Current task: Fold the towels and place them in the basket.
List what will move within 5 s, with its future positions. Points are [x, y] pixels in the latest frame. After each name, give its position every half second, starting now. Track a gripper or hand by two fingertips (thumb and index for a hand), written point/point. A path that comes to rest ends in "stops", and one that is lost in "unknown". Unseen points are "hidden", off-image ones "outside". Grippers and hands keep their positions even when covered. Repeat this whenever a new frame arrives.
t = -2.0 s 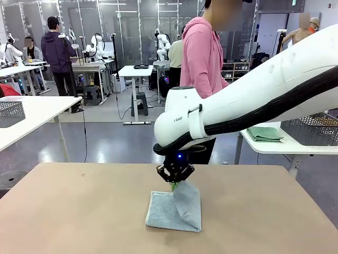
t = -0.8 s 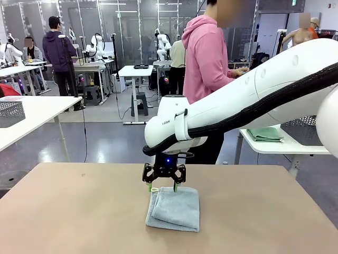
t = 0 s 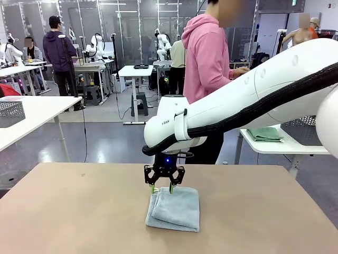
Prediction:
light blue towel: [174, 209] [174, 209] [174, 209] [174, 209] [174, 209] [174, 209] [174, 209] [174, 209] [174, 209] [170, 208] [166, 207]
hand on the left: [245, 69]/[250, 70] outside [257, 61]/[261, 63] outside outside outside outside outside [236, 114]/[233, 120] [220, 127]/[213, 132] outside
hand on the right: outside outside outside outside outside outside outside outside [237, 102]/[242, 104] [233, 95]/[239, 96] [245, 94]/[251, 94]
robot's right gripper: [170, 193]/[153, 192] [170, 192]/[153, 192] [170, 192]/[153, 192] [170, 192]/[153, 192] [180, 187]/[163, 182] [201, 200]/[186, 191] [205, 209]/[188, 197] [206, 214]/[188, 200] [196, 213]/[181, 199] [189, 209]/[180, 201] [182, 205]/[181, 204]

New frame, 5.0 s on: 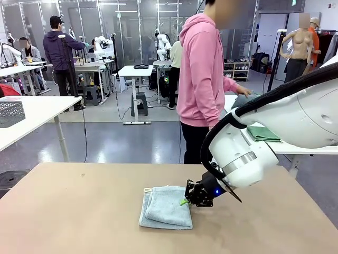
light blue towel: [166, 207] [166, 207] [180, 205] [226, 206] [269, 209] [281, 211] [281, 212] stops
gray-blue towel: [239, 105] hidden hidden [243, 116] [252, 115] [268, 126] [268, 130] stops
hand on the left: outside outside outside [248, 114]/[245, 122] [259, 111]/[258, 117] [272, 122]/[269, 128] [253, 132]/[252, 137] [216, 135]/[210, 140] [224, 133]/[219, 139] [224, 133]/[219, 138] [215, 134]/[210, 139]
hand on the right: [245, 94]/[251, 94] [243, 103]/[248, 103] outside outside outside outside outside outside outside outside [249, 103]/[255, 100]
robot's right gripper: [182, 205]/[181, 204] [182, 205]/[182, 204] [189, 197]/[188, 196] [238, 197]/[237, 196] [286, 203]/[285, 202] [298, 203]/[293, 201] [305, 204]/[290, 200] [310, 203]/[284, 196] [312, 203]/[285, 196] [311, 203]/[286, 196] [333, 177]/[306, 170]

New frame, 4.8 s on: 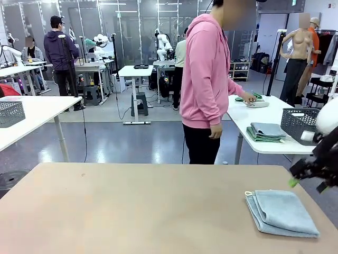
white towel: [257, 104] [257, 103] [255, 89] [230, 83] [209, 92] [187, 100] [171, 107] [153, 116] [142, 126] [151, 153] [175, 189]
hand on the left: [221, 133]/[215, 139] [207, 135]/[202, 141] [182, 138]/[178, 143] [178, 137]/[175, 142] [178, 124]/[176, 129] [177, 110]/[177, 116] [168, 104]/[167, 112] [157, 97]/[154, 104] [138, 97]/[134, 103] [105, 101]/[99, 110] [105, 131]/[98, 143]
hand on the right: [249, 103]/[256, 101] [249, 104]/[255, 100] [249, 83]/[252, 78] [232, 69]/[238, 66] [212, 76]/[213, 77] [192, 84]/[189, 87] [177, 87]/[172, 92] [162, 93]/[158, 98] [161, 110]/[158, 115] [182, 121]/[180, 127] [187, 126]/[188, 132]
robot's right gripper: [316, 194]/[290, 187] outside outside stops

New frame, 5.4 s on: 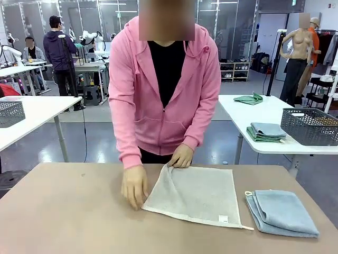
white towel: [196, 196] [186, 203] [155, 212] [157, 209] [157, 207] [158, 202] stops
hand on the left: [146, 196]/[140, 208] [130, 202]/[124, 210] [112, 185]/[106, 188] [126, 177]/[120, 178] [125, 172]/[119, 175] [124, 161]/[119, 168] [144, 159]/[139, 165] [169, 159]/[165, 163] [215, 155]/[210, 161] [222, 158]/[214, 164] [226, 154]/[219, 160]
hand on the right: [170, 165]/[175, 167] [176, 171]/[181, 174] [184, 194]/[194, 197] [188, 202]/[201, 204] [189, 185]/[198, 188] [192, 169]/[202, 174] [198, 150]/[204, 155] [205, 130]/[205, 135] [222, 140]/[226, 143] outside outside
robot's left gripper: outside outside outside outside outside outside outside outside [30, 171]/[45, 140] [54, 185]/[67, 156] [58, 187]/[71, 158]
robot's right gripper: outside outside outside outside outside outside outside outside [290, 159]/[291, 187] [262, 170]/[265, 199] [258, 173]/[262, 202]

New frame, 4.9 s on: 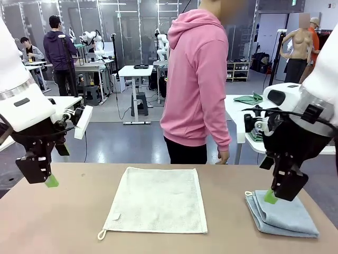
green towel: [249, 99] [249, 99] hidden hidden [242, 110] [241, 110] [244, 110] [250, 108] [249, 112] [257, 100] [273, 80]
hand on the left: [227, 158]/[220, 164] [222, 139]/[217, 144] [218, 130]/[212, 134] [231, 117]/[225, 123] [246, 106]/[241, 114] [247, 108]/[246, 114] [253, 103]/[252, 110] [258, 96]/[255, 103] [249, 102]/[244, 107] [253, 93]/[252, 97] [277, 70]/[280, 74]
hand on the right: outside [222, 97]/[226, 96] [232, 94]/[237, 94] outside outside [239, 97]/[244, 98] outside outside outside outside [255, 66]/[260, 63]
robot's left gripper: [55, 186]/[68, 156] [83, 203]/[92, 177] [99, 227]/[106, 201] [102, 233]/[107, 208] [104, 237]/[109, 214] [103, 240]/[108, 218] [104, 240]/[110, 218] [106, 238]/[110, 223] [108, 234]/[110, 226] [109, 230]/[109, 228] [111, 224]/[112, 222]
robot's right gripper: [263, 170]/[267, 200] [228, 188]/[233, 216] [213, 204]/[217, 230] [208, 208]/[213, 234] [205, 213]/[210, 238] [204, 213]/[209, 237] [204, 217]/[209, 240] [203, 224]/[205, 240] [202, 224]/[203, 230] [201, 227]/[201, 227] [200, 229]/[200, 229]

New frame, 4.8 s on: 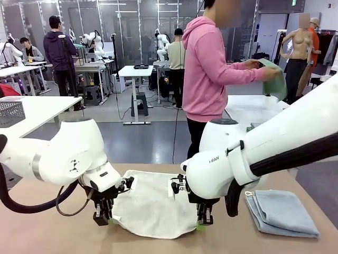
white towel: [157, 204] [158, 206] [158, 208] [158, 205] [160, 202] [162, 200] stops
robot's left gripper: [110, 225]/[111, 223] [109, 219]/[110, 217] [113, 197]/[114, 195] [111, 187]/[112, 186] [120, 182]/[121, 181] [127, 182]/[128, 181] [128, 182]/[128, 181] [128, 184]/[129, 183] [125, 185]/[129, 178] [124, 180]/[128, 169] [117, 183]/[116, 169]
robot's right gripper: [200, 227]/[200, 227] [201, 218]/[201, 218] [201, 207]/[201, 207] [202, 196]/[202, 196] [203, 187]/[203, 187] [205, 185]/[205, 185] [203, 184]/[203, 184] [197, 186]/[197, 186] [200, 182]/[200, 187] [202, 171]/[201, 185] [212, 163]/[204, 177]

